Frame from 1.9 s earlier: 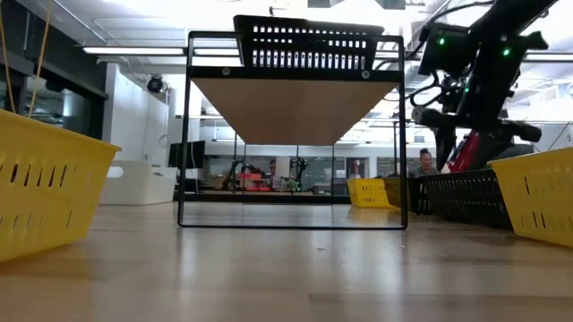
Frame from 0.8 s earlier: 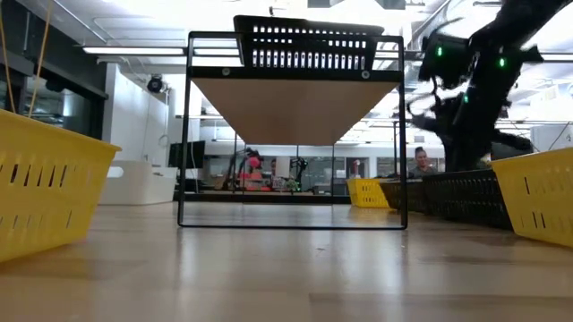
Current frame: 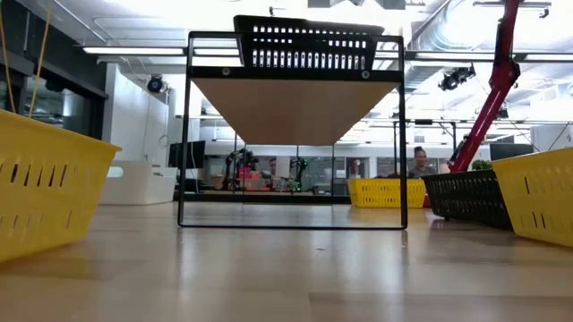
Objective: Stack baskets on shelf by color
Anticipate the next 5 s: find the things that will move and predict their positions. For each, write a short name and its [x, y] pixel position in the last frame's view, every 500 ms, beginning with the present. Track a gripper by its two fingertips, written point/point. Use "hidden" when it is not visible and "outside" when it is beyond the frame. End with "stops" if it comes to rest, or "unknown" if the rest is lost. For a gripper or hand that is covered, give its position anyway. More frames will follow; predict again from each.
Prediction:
black slotted basket: hidden [312, 4] [314, 19] [317, 35] [318, 41] [318, 41] [311, 42] stops
robot's right gripper: outside outside [304, 8]/[304, 8] [306, 7]/[303, 14] outside [402, 43]/[402, 44] [385, 56]/[385, 56] [399, 53]/[399, 53] [519, 136]/[527, 140] [528, 153]/[555, 165] [496, 171]/[520, 177]

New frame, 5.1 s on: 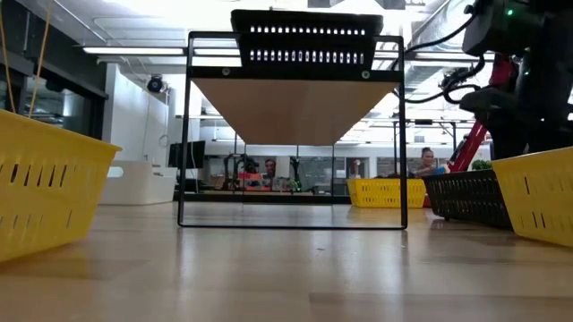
black slotted basket: [307, 49] [307, 49] [307, 49] [307, 49] [307, 49] [307, 49] [307, 49] [319, 49] [319, 49] [319, 49] [308, 49]
black slotted basket: [307, 42] [307, 42] [307, 42] [307, 42] [307, 42] [307, 42] [307, 42] [319, 41] [319, 41] [319, 41] [308, 41]
black slotted basket: [489, 199] [489, 199] [489, 199] [487, 192] [465, 137] [397, 2] [342, 2] [342, 11] [323, 30] [319, 34] [308, 35]
robot's right gripper: [504, 177]/[528, 183] [490, 174]/[504, 179] [497, 177]/[507, 180] [498, 193]/[515, 196] [443, 114]/[443, 114] outside outside outside outside [394, 15]/[391, 25] [390, 52]/[390, 52]

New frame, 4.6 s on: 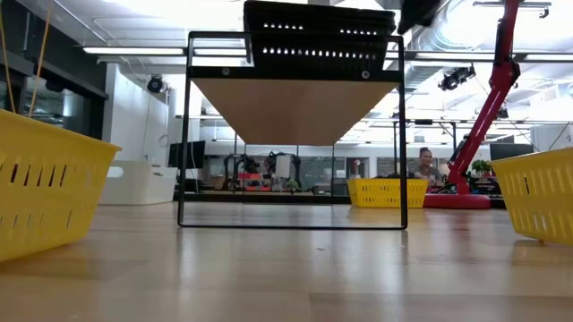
black slotted basket: [319, 49] [306, 49] [293, 49] stops
black slotted basket: [319, 41] [306, 42] [293, 42] stops
black slotted basket: [319, 34] [306, 35] [293, 36] stops
yellow slotted basket: [388, 193] [388, 193] [388, 193] [388, 193] [388, 193] [388, 193] [381, 149] [369, 75] [297, 34] hidden hidden
robot's right gripper: [403, 27]/[402, 32] [386, 50]/[386, 50] [380, 49]/[380, 49] [409, 131]/[412, 134] [398, 171]/[408, 166] [397, 194]/[403, 184] [414, 182]/[415, 181] [382, 78]/[382, 78] [331, 55]/[331, 55] [333, 75]/[333, 75] [331, 72]/[331, 75]

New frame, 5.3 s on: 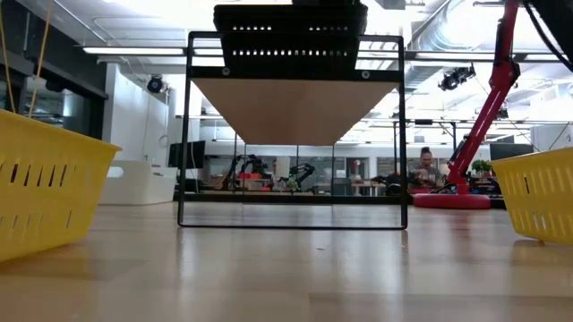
yellow slotted basket: [550, 196] [550, 196] [550, 196] [550, 196] [550, 196] [550, 196] [550, 196] [550, 196] [550, 196] [550, 196] [556, 93]
robot's right gripper: [331, 61]/[332, 67] [362, 53]/[364, 56] [356, 100]/[357, 101] [342, 109]/[342, 109] [345, 103]/[345, 103] [350, 65]/[350, 65] [362, 30]/[362, 30] outside outside/[557, 119] outside/[548, 186] outside

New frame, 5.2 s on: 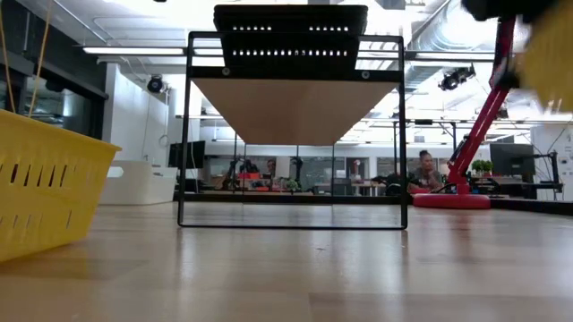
yellow slotted basket: [559, 59] hidden [288, 25] [292, 55] hidden hidden hidden hidden hidden hidden hidden
robot's right gripper: outside outside [327, 37]/[327, 37] [338, 66]/[338, 66] [334, 72]/[341, 76] [335, 57]/[352, 69] [360, 100]/[361, 100] [349, 103]/[349, 103] [372, 96]/[372, 96] [393, 28]/[393, 28] outside

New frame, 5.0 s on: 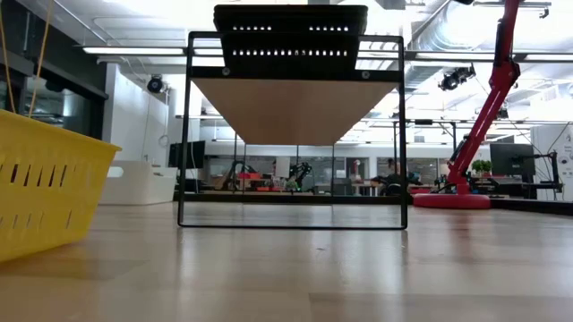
yellow slotted basket: [38, 186] [38, 186] [38, 186] [41, 185] [51, 184] [72, 185] [93, 185] [104, 185] [107, 185] [115, 184] [115, 184]
robot's left gripper: outside outside outside [10, 90]/[10, 90] [108, 123]/[108, 123] outside outside outside/[7, 20] outside/[35, 62] [12, 127]/[48, 112] outside/[32, 147]
robot's right gripper: outside outside [423, 0]/[423, 0] [422, 2]/[422, 2] [426, 5]/[426, 5] [428, 5]/[428, 5] [427, 8]/[427, 8] [421, 15]/[421, 15] stops

